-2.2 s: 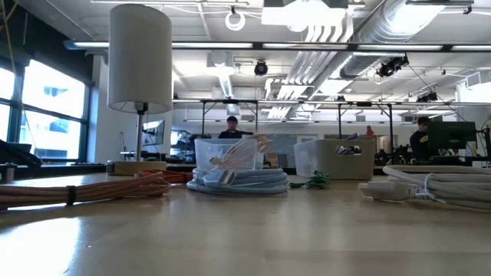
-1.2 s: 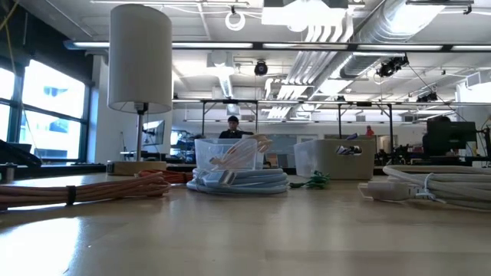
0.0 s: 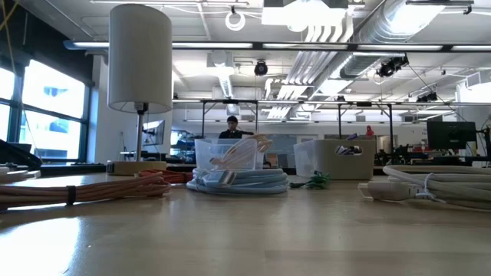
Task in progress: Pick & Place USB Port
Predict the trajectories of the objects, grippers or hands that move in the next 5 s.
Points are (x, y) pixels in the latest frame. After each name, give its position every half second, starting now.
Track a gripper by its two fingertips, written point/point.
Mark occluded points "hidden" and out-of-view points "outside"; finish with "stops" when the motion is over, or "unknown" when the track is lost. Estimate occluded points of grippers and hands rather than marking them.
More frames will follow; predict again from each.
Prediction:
cream coiled cable: (4, 175) (127, 15) (211, 51) (234, 76) (242, 97) (233, 113) (234, 115) (234, 118) (235, 131) (232, 143) (232, 146)
robot's left gripper: outside outside (224, 48)/(225, 48) (254, 67)/(255, 66) (252, 89)/(253, 89) (248, 101)/(248, 101) (247, 104)/(247, 104) (245, 106)/(245, 105) (246, 127)/(246, 126) (242, 134)/(244, 133) (248, 126)/(251, 121)

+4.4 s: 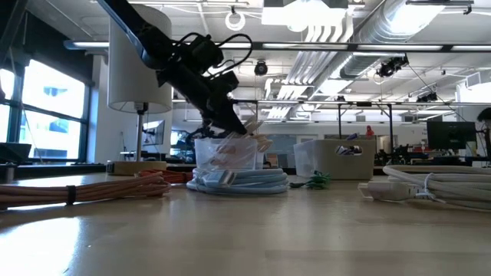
robot's left gripper: (243, 133)/(244, 132) (245, 131)/(248, 127) (268, 92)/(267, 83) (257, 36)/(253, 22) (206, 27)/(202, 12) (185, 18)/(182, 5) (186, 26)/(184, 16) (187, 33)/(183, 23) (183, 37)/(179, 28) (181, 39)/(177, 31) (177, 43)/(172, 36)
robot's right gripper: outside outside outside outside outside (358, 92)/(346, 90) (363, 143)/(346, 137) (332, 136)/(313, 126) (332, 149)/(313, 142) (340, 183)/(320, 176) (326, 182)/(307, 174)

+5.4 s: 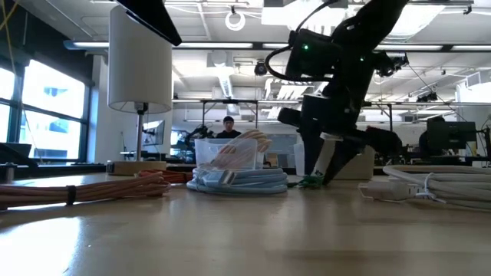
green coiled cable: (309, 182) (319, 177) (316, 105) (317, 90) (324, 115) hidden hidden hidden hidden hidden hidden
robot's left gripper: (178, 43)/(173, 36) (179, 42)/(174, 36) (180, 42)/(177, 36) (189, 35)/(191, 32) (185, 43)/(186, 39) (180, 52)/(179, 49) (174, 56)/(171, 51) (102, 51)/(83, 22) (56, 41)/outside (40, 165)/(39, 151) (37, 177)/(37, 172)
robot's right gripper: (326, 184)/(310, 178) (334, 189)/(333, 189) (319, 108)/(319, 108) (316, 83)/(316, 83) (326, 121)/(326, 121) (329, 128)/(333, 128) (321, 110)/(323, 110) (336, 44)/(335, 48) (347, 49)/(345, 53) (353, 42)/(348, 48) (361, 33)/(354, 40)

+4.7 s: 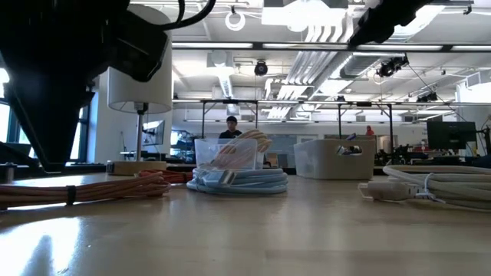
pink bundled cable: (77, 192) (77, 192) (77, 192) (77, 192) (101, 168) (181, 68) hidden hidden hidden hidden hidden
robot's left gripper: (44, 173)/(45, 165) (37, 178)/(35, 174) (39, 180)/(34, 177) (35, 212)/(26, 217) (53, 209)/(52, 210) (198, 36)/(198, 36) outside outside outside outside outside
robot's right gripper: (356, 38)/(350, 44) (362, 31)/(354, 39) (362, 31)/(354, 39) (361, 30)/(353, 38) (353, 21)/(346, 29) outside outside outside outside outside outside

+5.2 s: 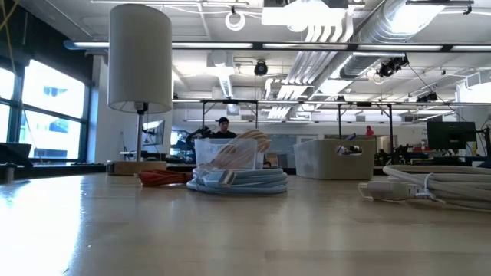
pink bundled cable: hidden (307, 2) (335, 63) (334, 107) (331, 144) hidden hidden hidden hidden hidden hidden
light blue coiled cable: (238, 181) (238, 181) (238, 181) (238, 181) (238, 181) (238, 181) (238, 181) (238, 181) (238, 181) (238, 181) (239, 169)
robot's left gripper: outside outside (270, 15)/(271, 15) (255, 42)/(255, 42) (237, 62)/(237, 62) (211, 83)/(210, 83) (179, 98)/(177, 98) (192, 108)/(179, 105) (213, 149)/(183, 157) (210, 193)/(174, 204) (177, 217)/(171, 218)
robot's right gripper: outside outside (327, 55)/(327, 56) (326, 101)/(327, 102) (324, 118)/(328, 120) (305, 70)/(305, 78) (312, 54)/(310, 64) (332, 51)/(327, 63) (353, 51)/(347, 64) (364, 46)/(356, 60) (364, 40)/(355, 55)

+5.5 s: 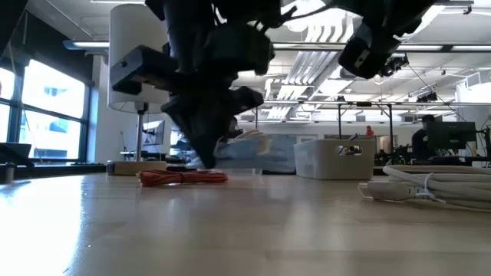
light blue coiled cable: (239, 155) (253, 93) (276, 29) (272, 53) (258, 81) (251, 103) (252, 118) (245, 128) (246, 130) stops
robot's left gripper: (219, 167)/(214, 167) (245, 97)/(242, 97) (280, 25)/(280, 25) (280, 53)/(280, 53) (261, 87)/(262, 86) (259, 106)/(260, 106) (267, 116)/(268, 116) (254, 124)/(257, 123) (253, 124)/(259, 122) (261, 89)/(265, 86) (240, 32)/(239, 27)
robot's right gripper: (386, 28)/(374, 44) (404, 9)/(389, 27) outside outside outside outside outside/(404, 0) outside outside outside outside

